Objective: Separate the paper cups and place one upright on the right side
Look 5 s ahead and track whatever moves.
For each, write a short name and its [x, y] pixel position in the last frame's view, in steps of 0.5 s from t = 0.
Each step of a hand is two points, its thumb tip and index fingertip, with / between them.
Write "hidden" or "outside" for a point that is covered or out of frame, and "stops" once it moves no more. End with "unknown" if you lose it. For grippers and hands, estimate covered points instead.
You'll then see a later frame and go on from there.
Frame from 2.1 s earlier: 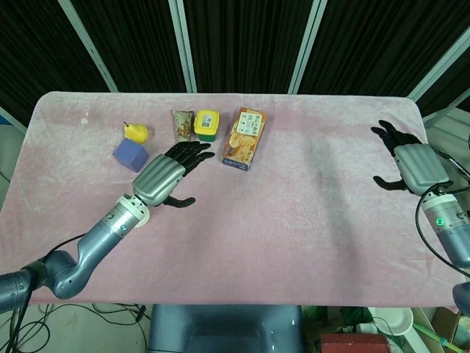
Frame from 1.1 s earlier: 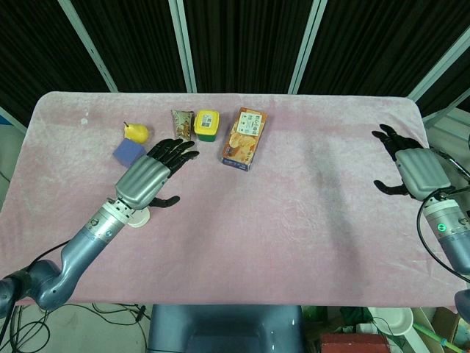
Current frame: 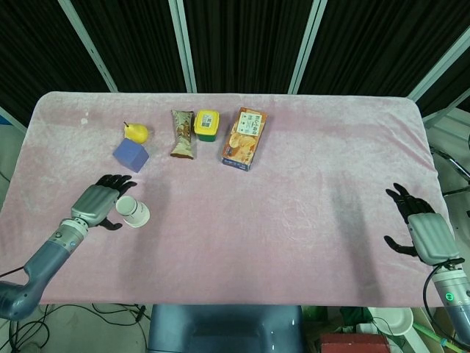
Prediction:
stack of white paper cups: [133, 212] [133, 212] [133, 212] [134, 210] [148, 200] [199, 178] [226, 175] [234, 177] [234, 176] [240, 181] [245, 186]
white paper cup: [135, 213] [135, 213] [135, 213] [137, 212] [151, 202] [205, 179] [232, 176] [241, 178] [240, 177] [246, 183] [251, 187]
left robot hand: [121, 225]/[137, 184] [131, 223]/[145, 192] [130, 222]/[142, 197] [134, 219]/[143, 202] [146, 207]/[153, 189] [192, 181]/[197, 163] [218, 175]/[224, 160] [225, 176]/[233, 162] [224, 176]/[231, 162] [231, 181]/[239, 166] [236, 185]/[244, 171]
right robot hand: [384, 237]/[386, 190] [386, 237]/[388, 190] [388, 236]/[391, 190] [390, 234]/[393, 187] [390, 224]/[393, 176] [375, 203]/[376, 154] [344, 189]/[343, 143] [308, 187]/[302, 154] [281, 189]/[275, 163] [272, 191]/[267, 170] [270, 194]/[265, 177]

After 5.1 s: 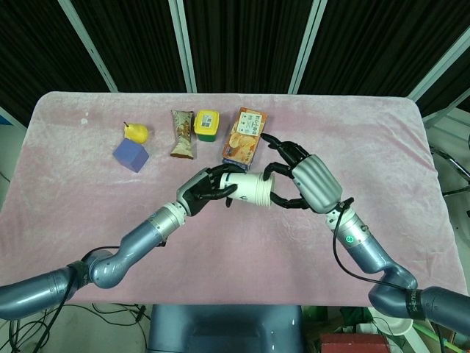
stack of white paper cups: [246, 188] [250, 192] [250, 195] [247, 196] [232, 192] [201, 191] [169, 197] [147, 196] [148, 203] stops
white paper cup: [252, 188] [256, 193] [258, 198] [262, 201] [274, 203] [292, 211] [304, 228] [305, 238] [304, 242] [303, 240] [297, 230]
left robot hand: [236, 186]/[245, 172] [240, 189]/[248, 176] [241, 191]/[249, 179] [238, 191]/[247, 180] [223, 188]/[232, 177] [196, 191]/[203, 178] [169, 204]/[176, 186] [151, 204]/[156, 186] [152, 211]/[157, 194] [152, 214]/[159, 193] [149, 213]/[158, 182]
right robot hand: [270, 194]/[265, 179] [273, 198]/[267, 187] [272, 204]/[267, 193] [275, 205]/[272, 194] [288, 208]/[287, 198] [304, 216]/[305, 208] [308, 226]/[309, 219] [304, 233]/[306, 227] [301, 235]/[303, 230] [300, 236]/[299, 224] [300, 231]/[284, 198]

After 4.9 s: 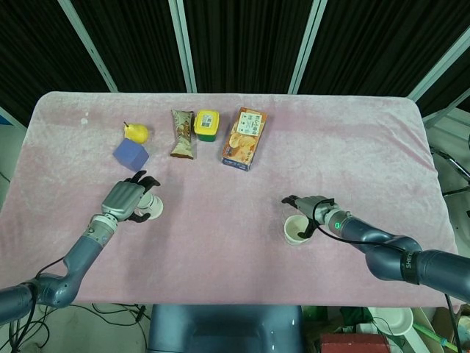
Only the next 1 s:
left robot hand: [150, 215]/[159, 185] [144, 207]/[154, 170] [97, 233]/[101, 192]
right robot hand: [298, 234]/[282, 201] [307, 220]/[293, 182] [380, 232]/[378, 187]

